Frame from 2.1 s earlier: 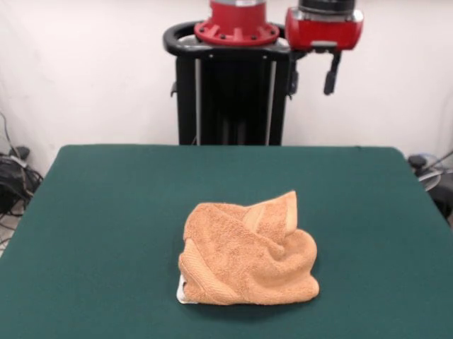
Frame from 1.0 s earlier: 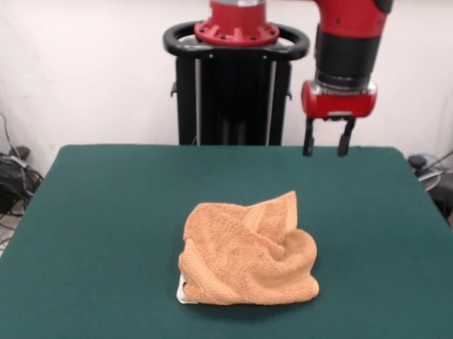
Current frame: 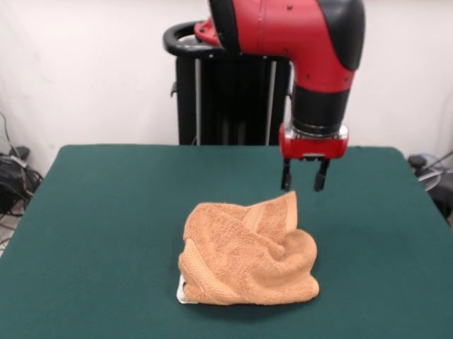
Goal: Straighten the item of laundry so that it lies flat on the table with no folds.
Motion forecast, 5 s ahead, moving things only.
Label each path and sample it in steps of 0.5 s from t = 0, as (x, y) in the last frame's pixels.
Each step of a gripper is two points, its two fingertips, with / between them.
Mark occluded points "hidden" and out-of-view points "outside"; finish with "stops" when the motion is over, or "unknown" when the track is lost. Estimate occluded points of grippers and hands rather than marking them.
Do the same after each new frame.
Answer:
gripper: (317, 188)/(295, 189) (307, 202)/(285, 203) (302, 209)/(280, 209) (308, 207)/(285, 207) (313, 204)/(288, 204) (314, 217)/(288, 217) (307, 224)/(282, 224) (303, 225)/(277, 224) (315, 219)/(287, 217) (342, 214)/(311, 210) (293, 219)/(265, 214)

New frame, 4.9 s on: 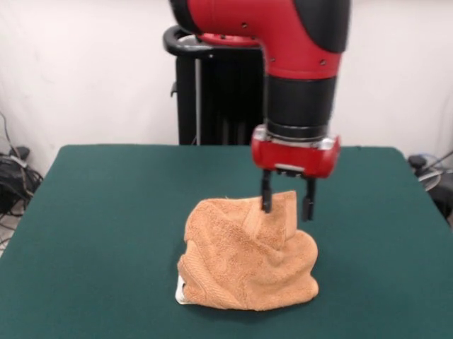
gripper: (306, 218)/(277, 213) (248, 215)/(222, 210) (252, 212)/(225, 209) (282, 208)/(253, 206) (312, 202)/(282, 202) (318, 200)/(290, 201) (306, 206)/(280, 208) (295, 208)/(270, 210) (293, 209)/(270, 211) (294, 210)/(271, 212) (282, 210)/(282, 210)

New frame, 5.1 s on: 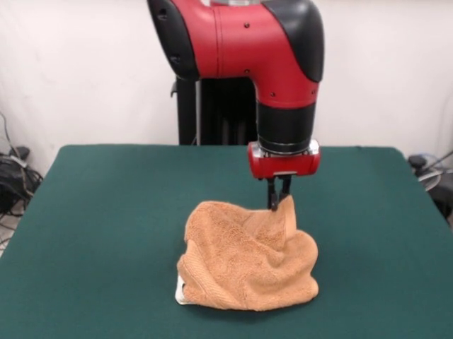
gripper: (283, 209)/(283, 209) (283, 207)/(283, 207) (281, 204)/(281, 204) (281, 180)/(281, 180) (287, 144)/(287, 144) (301, 67)/(301, 67) (316, 53)/(283, 53) (311, 75)/(279, 75) (318, 134)/(289, 135) (318, 160)/(292, 162) (316, 173)/(291, 177)

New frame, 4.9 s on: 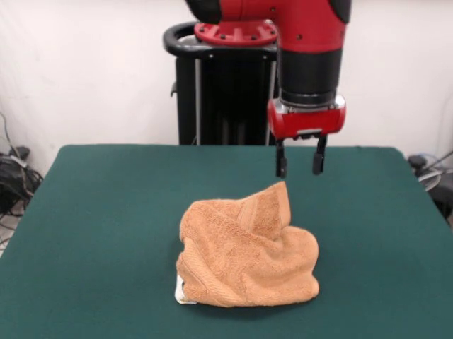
gripper: (316, 172)/(292, 175) (316, 178)/(292, 182) (316, 187)/(291, 190) (313, 197)/(286, 200) (298, 210)/(272, 213) (283, 219)/(257, 222) (283, 221)/(259, 225) (289, 197)/(265, 201) (303, 189)/(279, 193) (305, 192)/(282, 196) (300, 204)/(278, 209)

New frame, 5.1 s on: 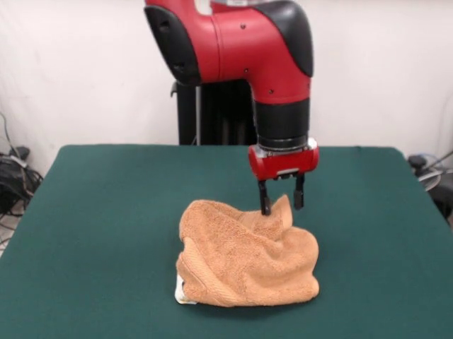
orange towel: (246, 254) (246, 257) (246, 257) (246, 257) (246, 256) (246, 256) (248, 251) (262, 227) (290, 187) (314, 128) (374, 89)
gripper: (299, 206)/(277, 211) (296, 215)/(275, 220) (290, 218)/(268, 222) (287, 216)/(265, 220) (285, 213)/(261, 217) (272, 214)/(272, 214) (269, 207)/(269, 207) (266, 148)/(266, 148) (290, 61)/(290, 61) outside outside

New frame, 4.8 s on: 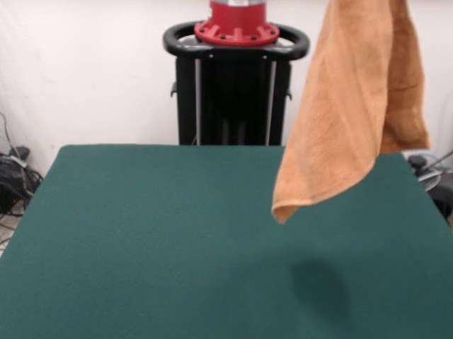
orange towel: (360, 92) (395, 84) (431, 89) (443, 110) (429, 157) (429, 178) (413, 142) (417, 83) (441, 70) (450, 119) (444, 150)

